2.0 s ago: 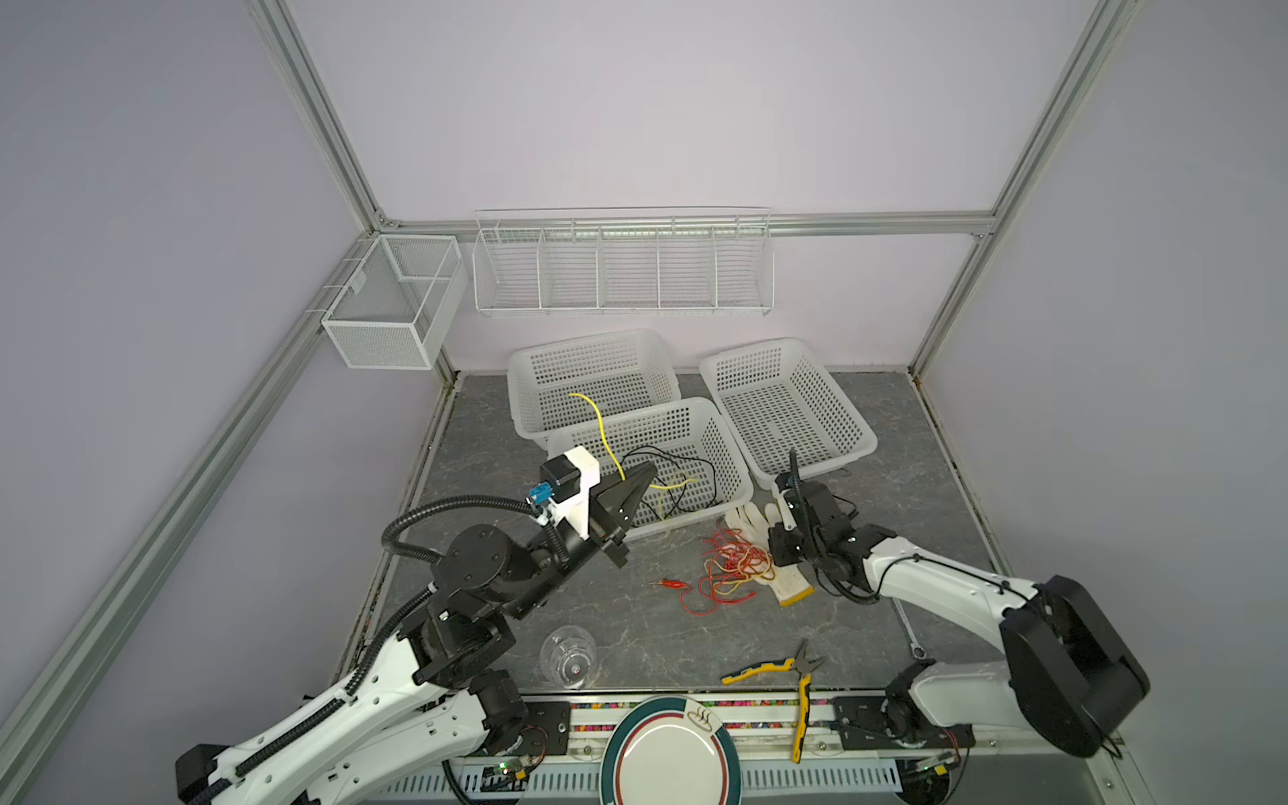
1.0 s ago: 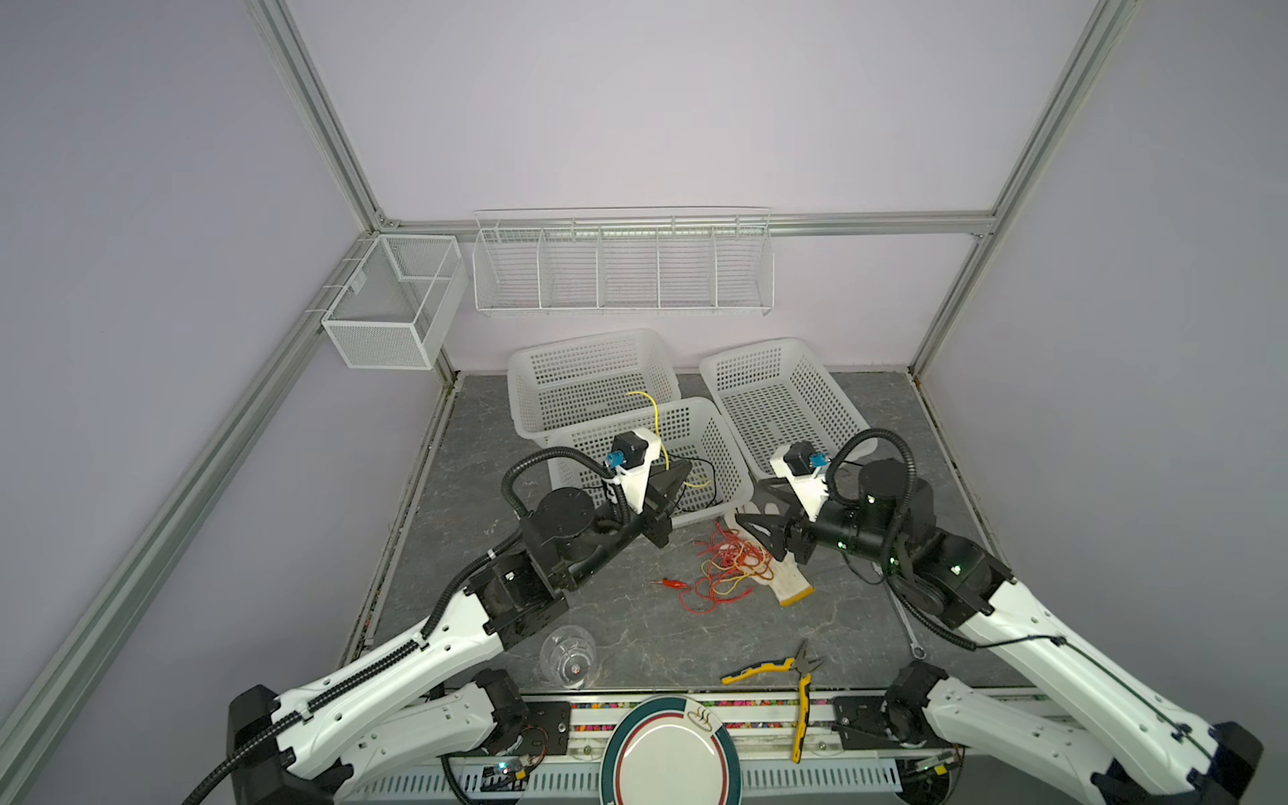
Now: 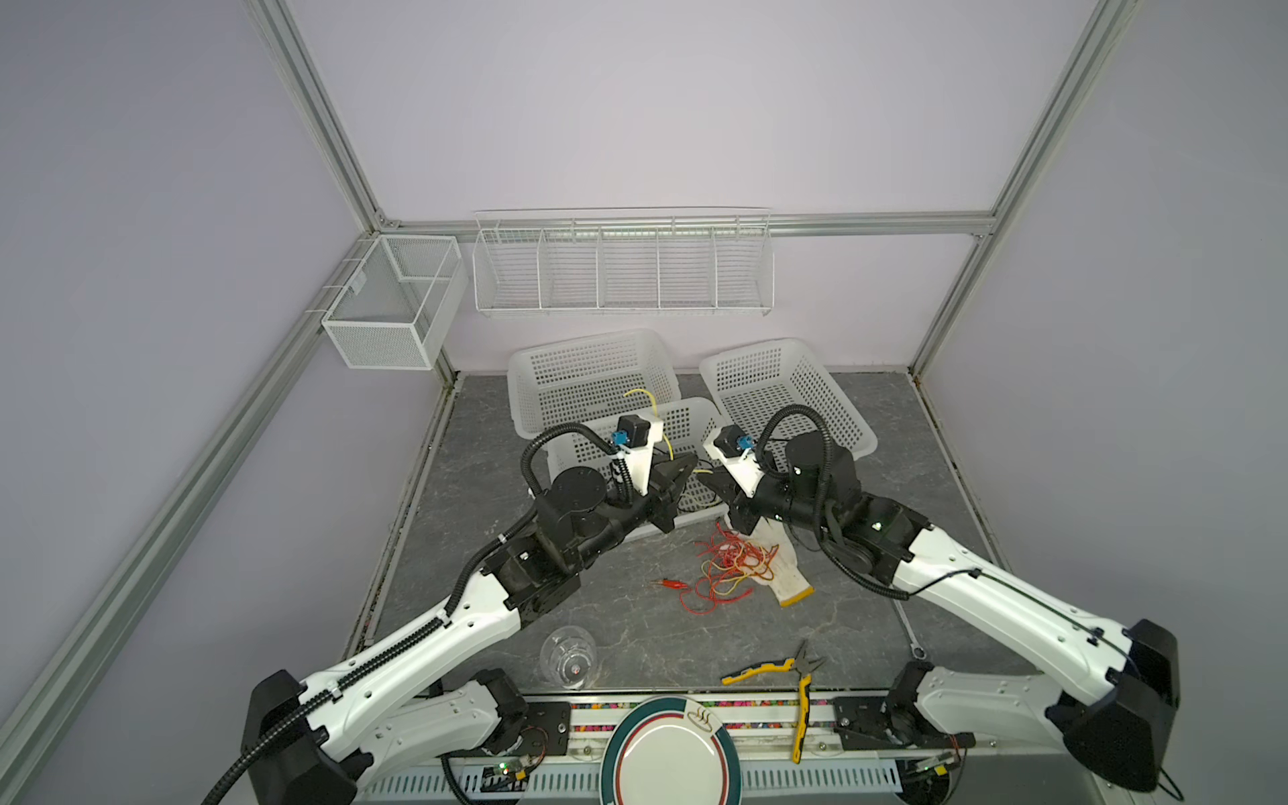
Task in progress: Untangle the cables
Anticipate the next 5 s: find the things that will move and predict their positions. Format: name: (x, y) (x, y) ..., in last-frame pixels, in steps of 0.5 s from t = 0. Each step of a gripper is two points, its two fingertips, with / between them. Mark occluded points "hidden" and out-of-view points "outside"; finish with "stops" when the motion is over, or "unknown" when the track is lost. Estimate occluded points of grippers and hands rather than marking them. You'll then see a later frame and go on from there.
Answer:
yellow cable: (664, 433) hidden hidden hidden hidden hidden hidden hidden (787, 425) (787, 425) hidden
left gripper: (692, 455)/(698, 461) (692, 465)/(698, 471) (692, 475)/(698, 481) (692, 484)/(698, 490) (692, 487)/(698, 493) (693, 489)/(699, 495) (694, 491)/(700, 495) (693, 493)/(699, 498) (694, 495)/(700, 501) (722, 485)/(728, 491) (760, 470)/(766, 476)
right gripper: (694, 473)/(700, 469) (725, 453)/(730, 452) (755, 433)/(759, 436) (777, 418)/(781, 424) (770, 427)/(774, 433) (764, 434)/(768, 437) (758, 430)/(762, 417) (755, 424)/(764, 405) (766, 423)/(776, 405) stops

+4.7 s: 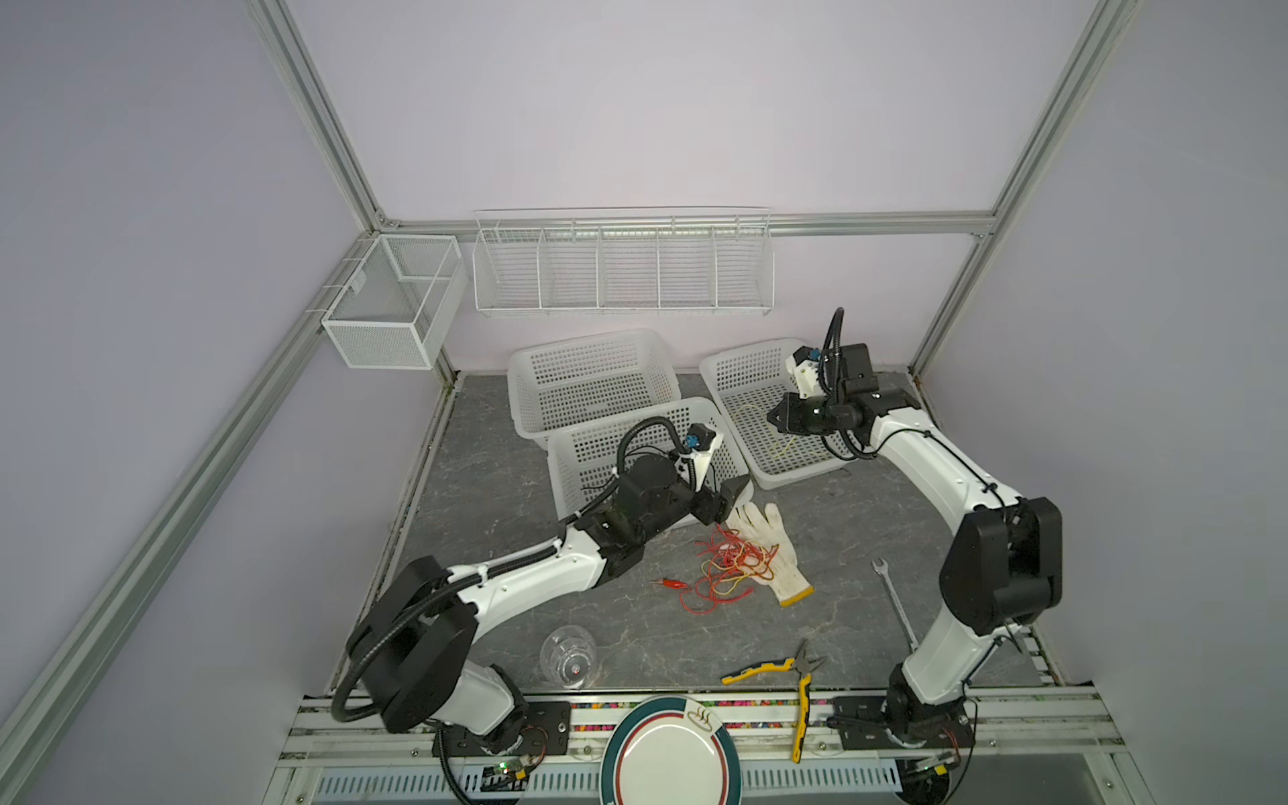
left gripper: (745, 475)/(751, 481) (773, 466)/(780, 472) (787, 464)/(793, 470) (783, 464)/(789, 470) (776, 458)/(782, 464) (771, 455)/(777, 461) (773, 455)/(779, 461) (771, 450)/(779, 456) (771, 446)/(784, 452) (758, 445)/(771, 451) (741, 451)/(751, 455)
right gripper: (767, 419)/(779, 400) (765, 419)/(778, 400) (766, 420)/(778, 403) (778, 426)/(788, 412) (807, 431)/(816, 418) (812, 429)/(822, 416) (783, 430)/(793, 415) (772, 424)/(782, 408) (768, 421)/(778, 405) (762, 429)/(770, 414) (767, 439)/(771, 425)

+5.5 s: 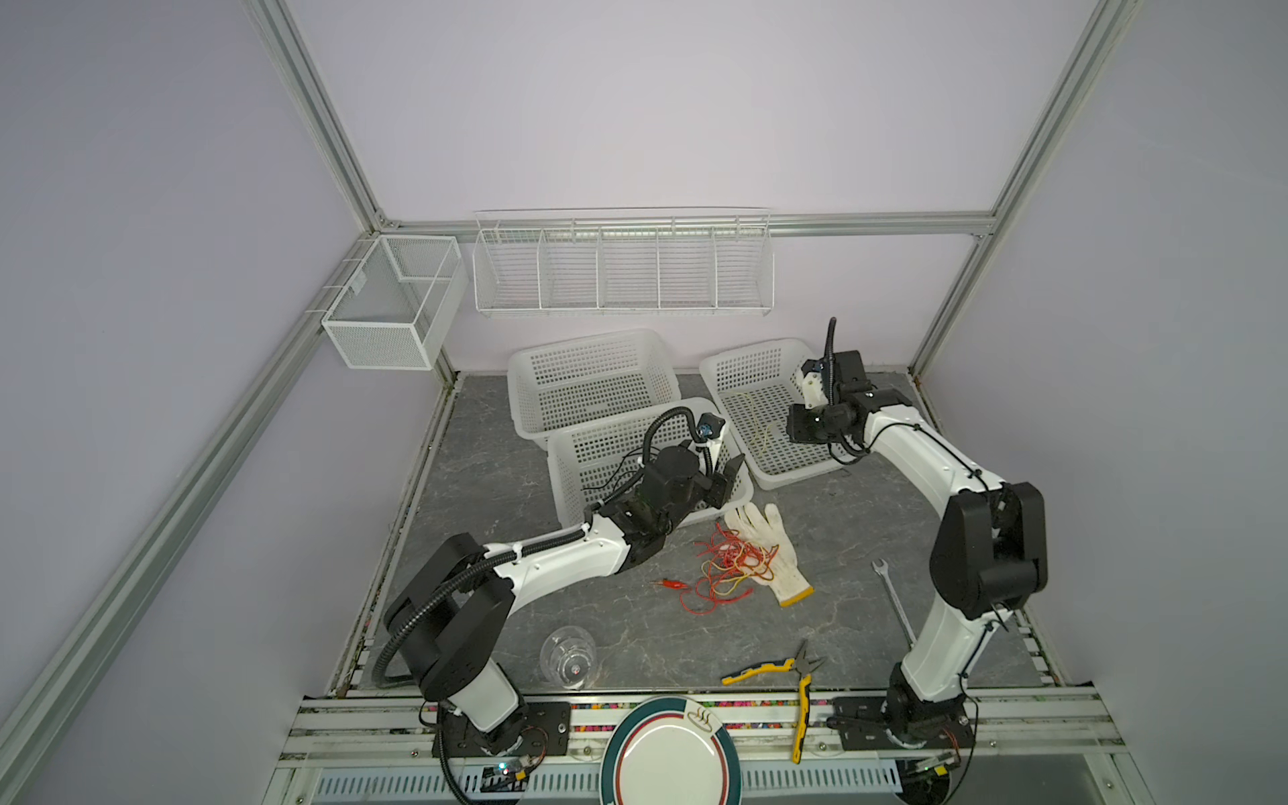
yellow cable: (743, 568) (743, 568) (743, 568) (743, 568) (743, 568) (745, 557) (759, 537) (790, 517) (779, 512) (764, 505) (767, 490)
red cable with clips: (712, 576) (712, 576) (712, 576) (712, 576) (712, 576) (723, 566) (733, 555) (744, 558) (748, 559) (748, 546) (750, 528)
left gripper: (735, 455)/(745, 459) (723, 485)/(731, 491) (708, 520)/(717, 528) (708, 534)/(719, 542) (711, 544)/(722, 552) (714, 550)/(722, 557) (714, 550)/(721, 556) (709, 549)/(715, 555) (710, 548)/(716, 554) (723, 542)/(735, 551) (730, 526)/(763, 545)
right gripper: (787, 429)/(791, 413) (763, 494)/(771, 480) (746, 526)/(754, 512) (744, 538)/(751, 524) (748, 537)/(752, 528) (746, 522)/(750, 517) (774, 506)/(778, 502) (809, 498)/(813, 494) (800, 485)/(804, 481) (788, 470)/(792, 466) (786, 461)/(790, 457)

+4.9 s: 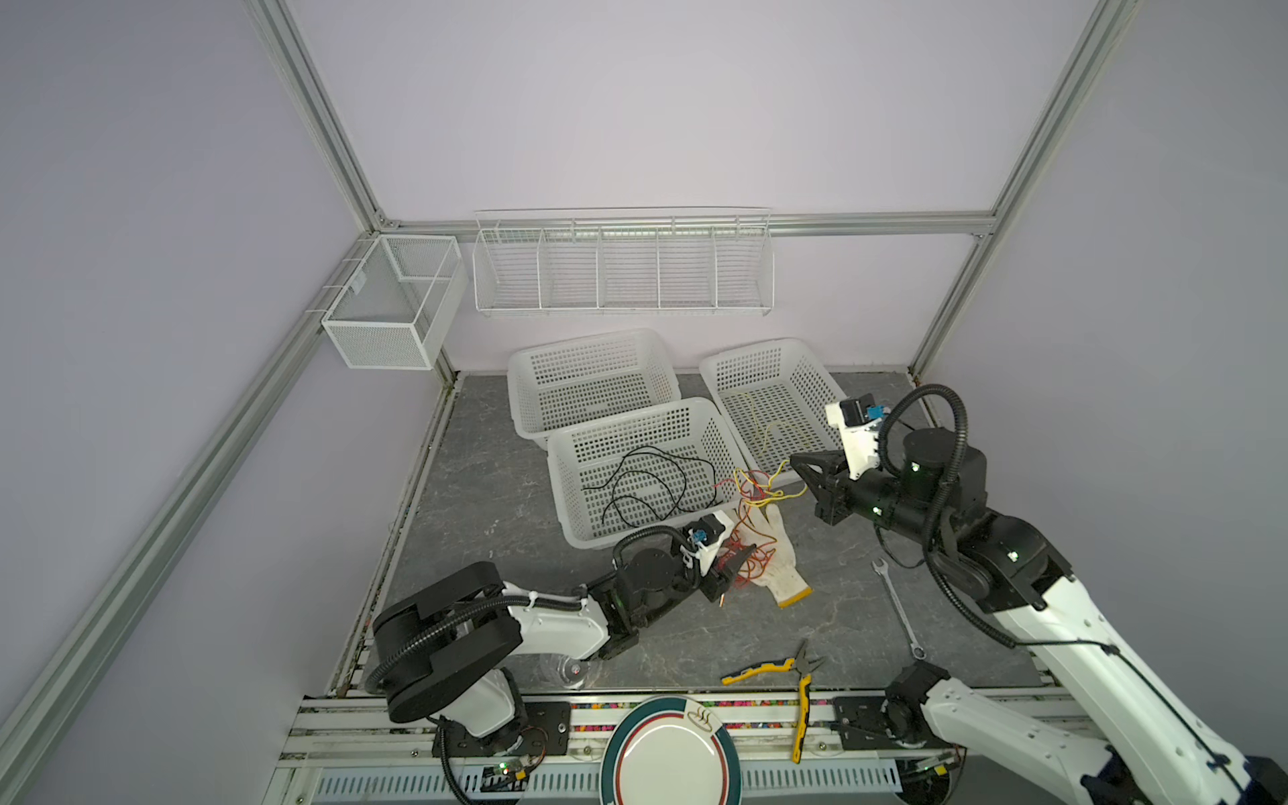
yellow cable: (767, 493) (767, 486) (771, 484) (777, 483) (810, 463) (809, 445) stops
red cable with clips: (751, 531) (745, 522) (746, 521) (747, 521) (729, 528) (721, 535) (708, 539) (703, 533) (699, 522) (699, 511) (700, 508)
left gripper: (739, 535)/(757, 547) (717, 496)/(766, 532) (727, 497)/(757, 519) (741, 503)/(747, 507) (728, 516)/(734, 520) (721, 525)/(727, 529) (712, 531)/(718, 535) (708, 522)/(715, 526) (706, 506)/(712, 510) (707, 488)/(713, 492) (705, 484)/(711, 488)
right gripper: (789, 461)/(793, 457) (783, 459)/(787, 455) (789, 456)/(793, 452) (797, 453)/(801, 449) (819, 438)/(823, 432) (807, 431)/(811, 423) (789, 433)/(795, 417) (777, 459)/(778, 442) (750, 500)/(758, 481) (718, 539)/(739, 518) (711, 541)/(725, 526)

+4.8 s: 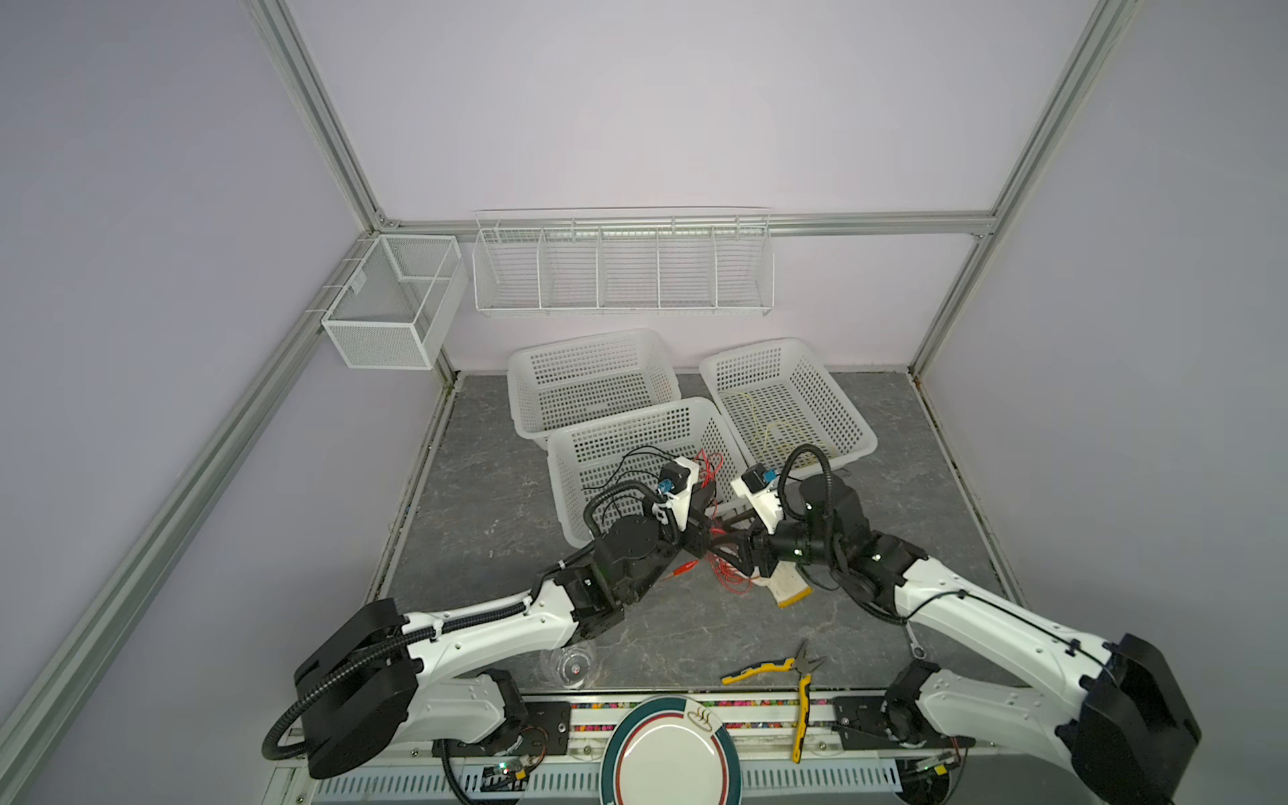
red cable with clips: (700, 507) (700, 509) (675, 506) (648, 490) (627, 451) (603, 410) (590, 401) (583, 404) hidden hidden hidden
red cable with clips: (739, 559) (739, 559) (741, 559) (743, 557) (742, 555) (738, 553) (737, 553) (737, 553) (740, 546) (744, 531) (747, 514)
left gripper: (708, 483)/(714, 487) (700, 485)/(706, 489) (671, 495)/(677, 500) (648, 480)/(654, 484) (623, 444)/(630, 448) (604, 400)/(610, 404) (594, 389)/(601, 393) (587, 393)/(599, 397) (597, 398)/(611, 402) (637, 425)/(653, 433) (688, 466)/(708, 481)
right gripper: (710, 545)/(731, 523) (712, 533)/(717, 529) (757, 517)/(761, 512) (776, 529)/(779, 523) (766, 529)/(770, 523) (754, 528)/(758, 522) (743, 528)/(747, 522) (743, 522)/(747, 516) (757, 499)/(761, 494) (770, 473)/(775, 469) (776, 453)/(781, 449)

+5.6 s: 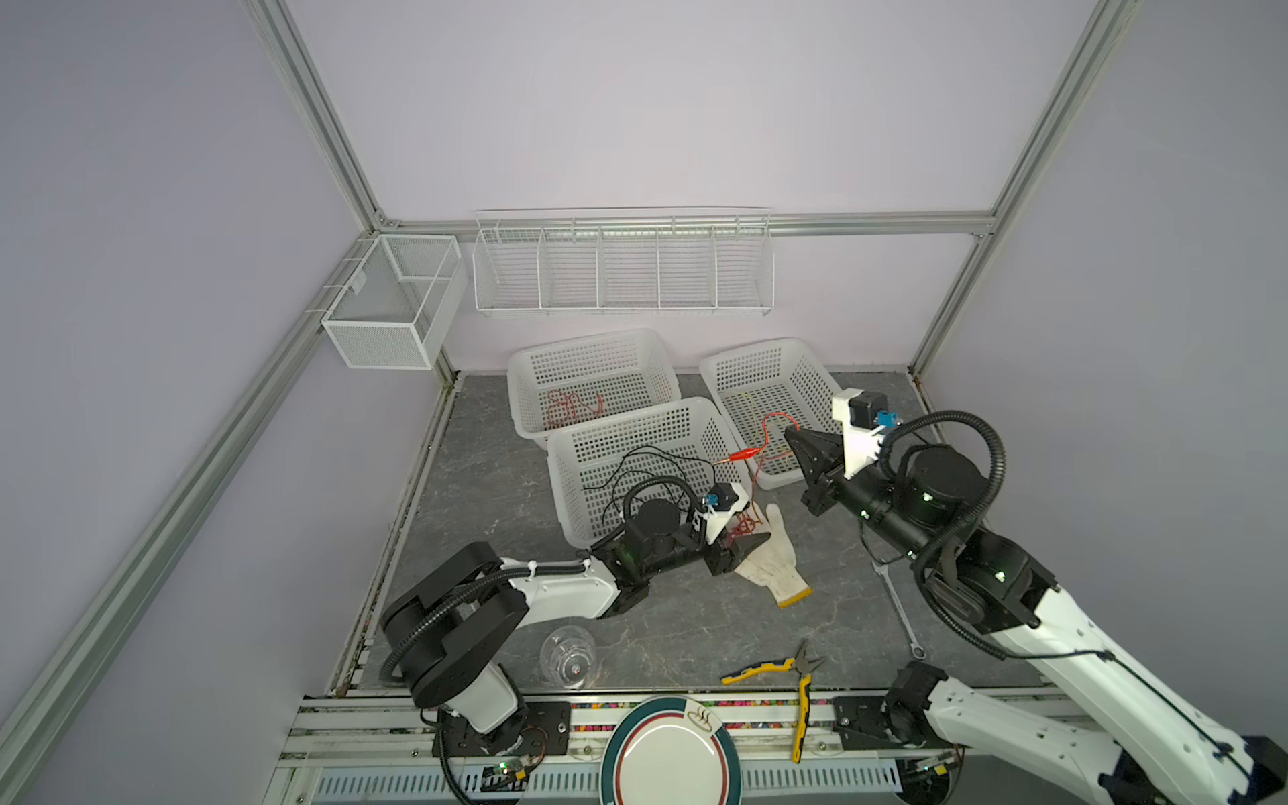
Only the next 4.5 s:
red cable with clips: (751, 495) (756, 491) (729, 549) (727, 557) (727, 559) (726, 557) (722, 563) (722, 566) (721, 563) (713, 559)
left gripper: (747, 513)/(771, 535) (769, 496)/(778, 503) (782, 467)/(788, 473) (777, 465)/(783, 471) (769, 487)/(775, 493) (757, 492)/(766, 500) (745, 493)/(757, 501) (751, 497)/(761, 505) (743, 493)/(749, 499) (714, 449)/(720, 453)
right gripper: (783, 431)/(789, 427) (811, 429)/(815, 425) (804, 479)/(811, 462) (782, 489)/(798, 480) (770, 485)/(778, 481) (765, 471)/(771, 467) (759, 483)/(765, 479) (743, 487)/(749, 483) (741, 485)/(749, 479) (755, 495)/(773, 485)

